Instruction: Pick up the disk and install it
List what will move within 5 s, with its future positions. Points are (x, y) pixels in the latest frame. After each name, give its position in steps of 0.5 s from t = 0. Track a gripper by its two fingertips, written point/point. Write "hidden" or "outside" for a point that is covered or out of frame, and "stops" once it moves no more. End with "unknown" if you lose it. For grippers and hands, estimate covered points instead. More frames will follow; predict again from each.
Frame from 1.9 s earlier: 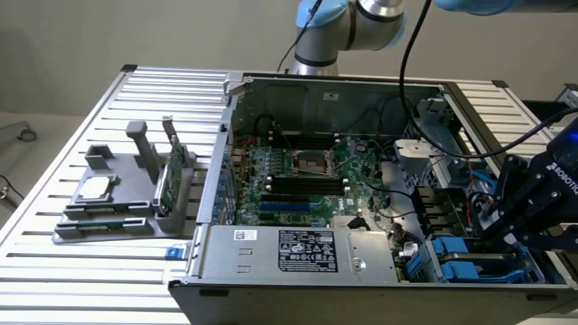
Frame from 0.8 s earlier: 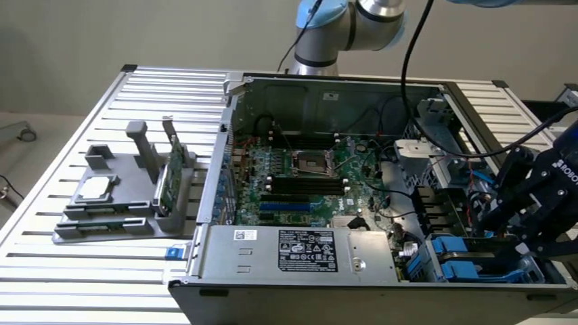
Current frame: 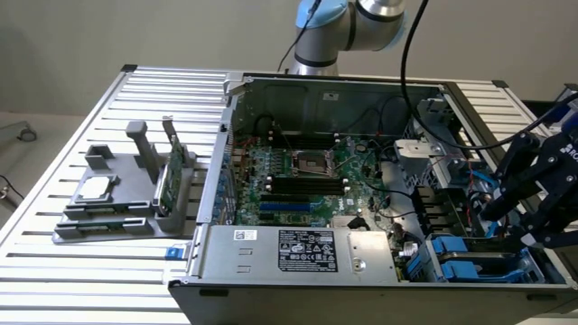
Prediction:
gripper: (506, 247)/(489, 218) (508, 241)/(491, 213) (506, 232)/(489, 204) (512, 226)/(495, 199) (523, 226)/(505, 199) (526, 226)/(507, 199) (527, 227)/(508, 200) (527, 228)/(508, 201) (526, 229)/(508, 203) (525, 230)/(507, 204) (519, 224)/(511, 211)

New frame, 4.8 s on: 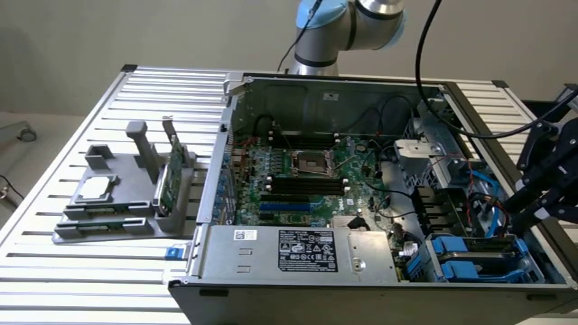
gripper: (522, 227)/(509, 208) (516, 220)/(513, 216) (517, 221)/(514, 216) (517, 221)/(514, 216) (516, 219)/(514, 215) (513, 210)/(510, 206) (507, 198)/(504, 194) (504, 193)/(502, 189) (493, 193)/(491, 189) (489, 196)/(486, 193) (489, 205)/(486, 201)

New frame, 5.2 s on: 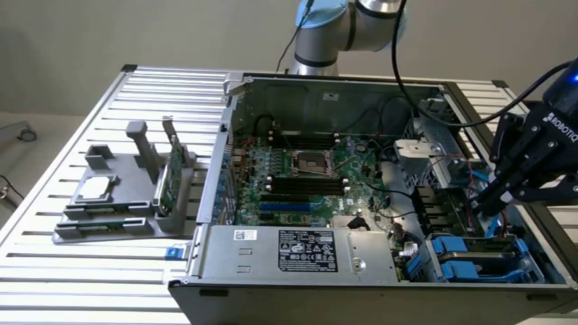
gripper: (488, 208)/(486, 204) (482, 209)/(480, 205) (485, 218)/(482, 214) (486, 228)/(483, 223) (484, 236)/(482, 231) (481, 238)/(479, 234) stops

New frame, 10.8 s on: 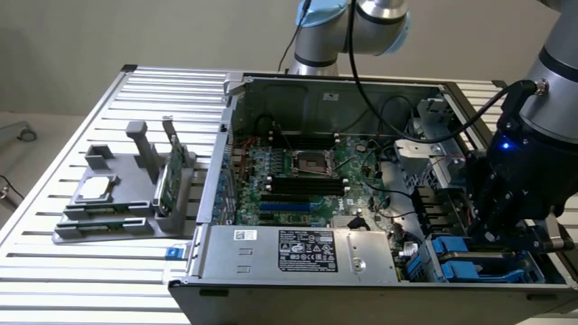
gripper: (480, 241)/(477, 237) (478, 242)/(475, 238) (478, 243)/(475, 238) (478, 243)/(475, 238) (476, 243)/(474, 238) (481, 247)/(470, 231) (487, 245)/(472, 221) (474, 243)/(459, 218) (468, 240)/(454, 216) (464, 234)/(457, 222) (460, 228)/(460, 227)

